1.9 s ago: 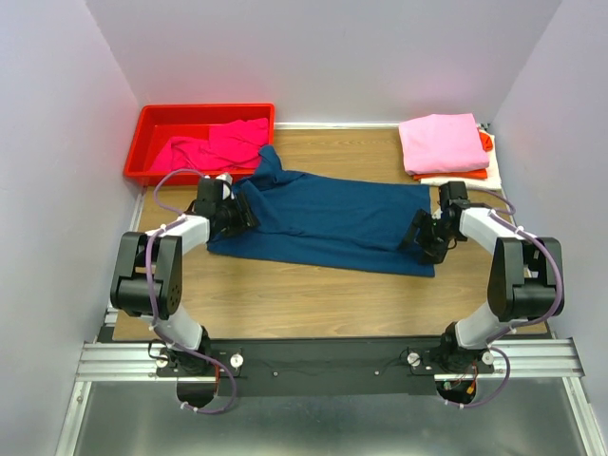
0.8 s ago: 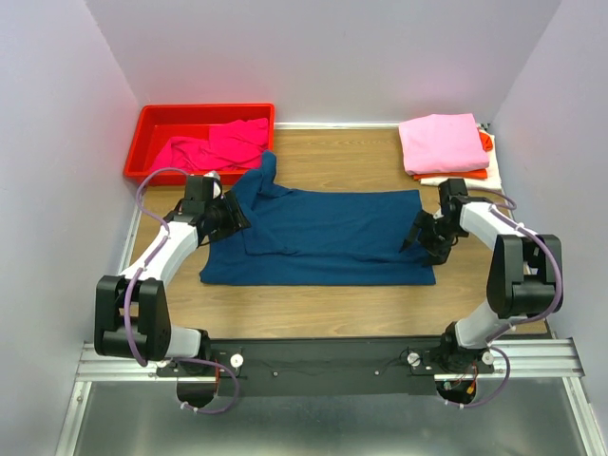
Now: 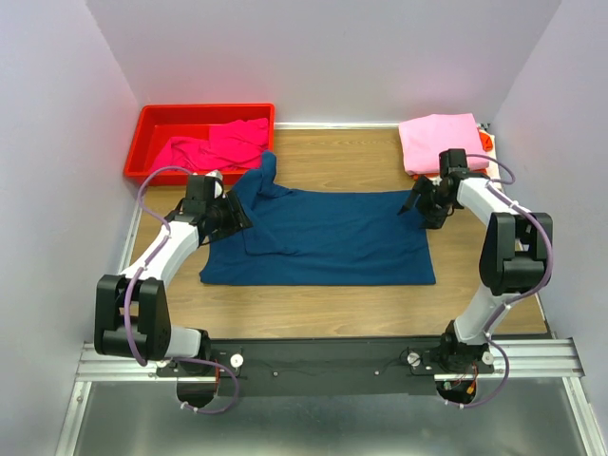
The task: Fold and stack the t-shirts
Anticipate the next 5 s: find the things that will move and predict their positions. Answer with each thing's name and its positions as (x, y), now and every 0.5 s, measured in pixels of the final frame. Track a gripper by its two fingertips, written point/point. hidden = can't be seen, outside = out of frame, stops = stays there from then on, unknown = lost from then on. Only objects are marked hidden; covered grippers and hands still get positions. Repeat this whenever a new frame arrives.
dark blue t-shirt: (318, 234) (318, 234) (318, 234) (318, 234) (318, 234) (318, 234) (318, 233) (318, 233) (318, 233) (319, 234) (324, 254)
robot's left gripper: (235, 232)/(253, 224) (243, 244)/(255, 239) (245, 252)/(253, 248) (244, 253)/(254, 249) (252, 248)/(252, 248) (263, 220)/(263, 220) (282, 212)/(282, 212) (282, 209)/(294, 206) (274, 210)/(288, 208) (266, 237)/(279, 235) (267, 261)/(280, 258)
robot's right gripper: (399, 213)/(419, 226) (382, 222)/(401, 233) (378, 237)/(398, 246) (378, 243)/(398, 252) (378, 243)/(398, 252) (377, 243)/(397, 253) (377, 243)/(397, 253) (377, 243)/(397, 252) (378, 234)/(398, 242) (380, 227)/(401, 235) (390, 246)/(412, 256)

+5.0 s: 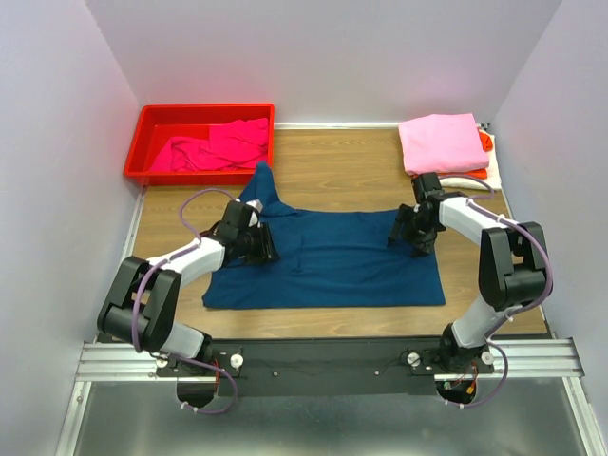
dark blue t-shirt: (324, 254) (331, 267) (332, 268) (332, 268) (332, 268) (332, 268) (340, 265) (345, 264) (345, 264) (345, 263) (347, 255)
robot's left gripper: (267, 261)/(280, 258) (274, 251)/(287, 248) (257, 212)/(271, 209) (260, 210)/(273, 207) (260, 212)/(273, 209) (259, 212)/(272, 209) (263, 198)/(275, 195) (277, 208)/(289, 206) (276, 210)/(288, 208) (281, 213)/(287, 212) (289, 202)/(289, 202)
robot's right gripper: (390, 246)/(412, 256) (400, 256)/(425, 266) (426, 216)/(447, 225) (428, 209)/(441, 215) (427, 217)/(439, 222) (435, 220)/(435, 220) (453, 222)/(453, 222) stops

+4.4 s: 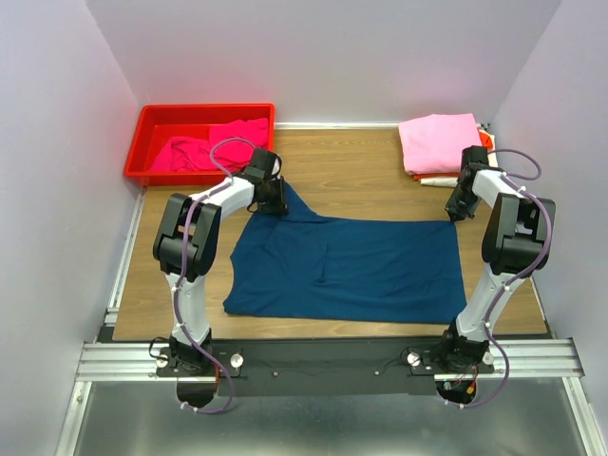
dark blue t-shirt: (345, 264) (347, 256) (348, 249) (350, 241) (351, 244) (351, 251) (354, 258) stops
robot's left gripper: (280, 213)/(288, 212) (287, 207)/(287, 207) (296, 187)/(296, 187) (306, 162)/(306, 162) (292, 191)/(292, 191) (286, 213)/(286, 213) (288, 235)/(288, 235) (287, 246)/(287, 246) (283, 245)/(300, 244) (253, 209)/(270, 205) (264, 195)/(281, 190)
robot's right gripper: (454, 220)/(454, 220) (454, 220)/(454, 220) (453, 212)/(453, 212) (453, 199)/(453, 199) (456, 194)/(456, 194) (462, 211)/(462, 211) (470, 227)/(470, 227) (475, 235)/(475, 235) (471, 224)/(493, 236) (448, 226)/(468, 237) (451, 223)/(470, 234)

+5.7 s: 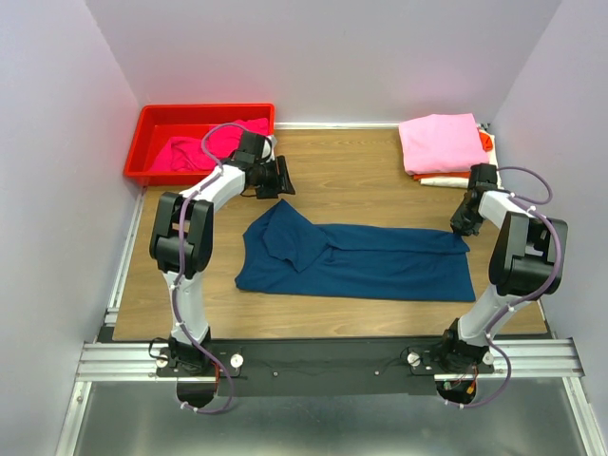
dark blue t-shirt: (354, 258) (354, 258) (357, 247) (360, 242) (362, 240) stops
robot's left gripper: (277, 196)/(293, 191) (280, 203)/(291, 200) (291, 185)/(291, 185) (295, 178)/(295, 178) (282, 174)/(298, 169) (274, 171)/(290, 169) (272, 185)/(284, 185) (274, 188)/(285, 188) (274, 195)/(283, 195) (281, 203)/(289, 203) (293, 209)/(300, 209)
robot's right gripper: (456, 232)/(459, 233) (457, 232)/(459, 233) (461, 228)/(461, 228) (470, 223)/(470, 223) (465, 209)/(483, 220) (356, 180)/(377, 180) (299, 227)/(315, 223) (304, 236)/(315, 234) (312, 233)/(312, 233) (332, 210)/(332, 210) (348, 205)/(348, 205)

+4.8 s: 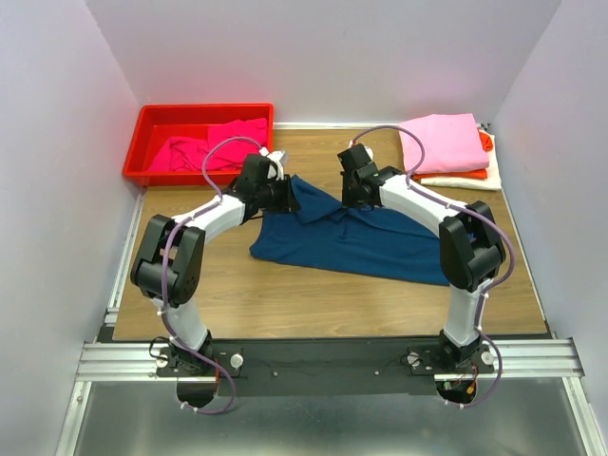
robot's left gripper: (293, 207)/(300, 206) (293, 218)/(300, 217) (296, 219)/(306, 217) (307, 217)/(307, 217) (301, 218)/(301, 218) (294, 236)/(294, 236) (288, 238)/(288, 238) (284, 248)/(284, 248) (283, 253)/(283, 253) (273, 239)/(287, 237) (292, 217)/(302, 216)
robot's right gripper: (348, 204)/(348, 204) (348, 205)/(348, 205) (349, 207)/(349, 207) (349, 210)/(349, 210) (348, 217)/(348, 217) (350, 227)/(350, 227) (347, 236)/(347, 236) (346, 241)/(346, 241) (345, 246)/(345, 246) (339, 235)/(365, 230) (361, 213)/(386, 213)

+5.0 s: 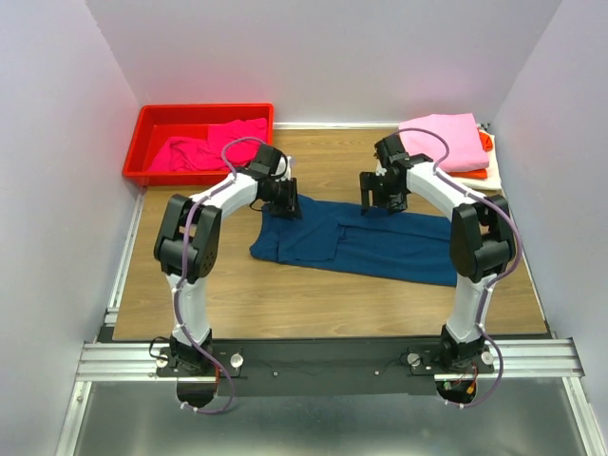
dark blue t-shirt: (364, 240) (366, 239) (372, 235) stops
robot's left gripper: (292, 217)/(302, 216) (304, 211)/(313, 210) (319, 192)/(327, 191) (326, 177)/(334, 177) (322, 178)/(331, 177) (319, 208)/(327, 206) (324, 193)/(332, 191) (326, 178)/(332, 177) (326, 165)/(331, 163) (338, 186)/(345, 185) (329, 185)/(335, 183)
robot's right gripper: (361, 213)/(386, 213) (364, 222)/(387, 223) (367, 230)/(391, 233) (373, 233)/(398, 235) (374, 233)/(399, 234) (373, 236)/(398, 237) (371, 238)/(396, 240) (365, 237)/(389, 241) (369, 232)/(394, 235) (371, 246)/(396, 249) (359, 255)/(381, 258)

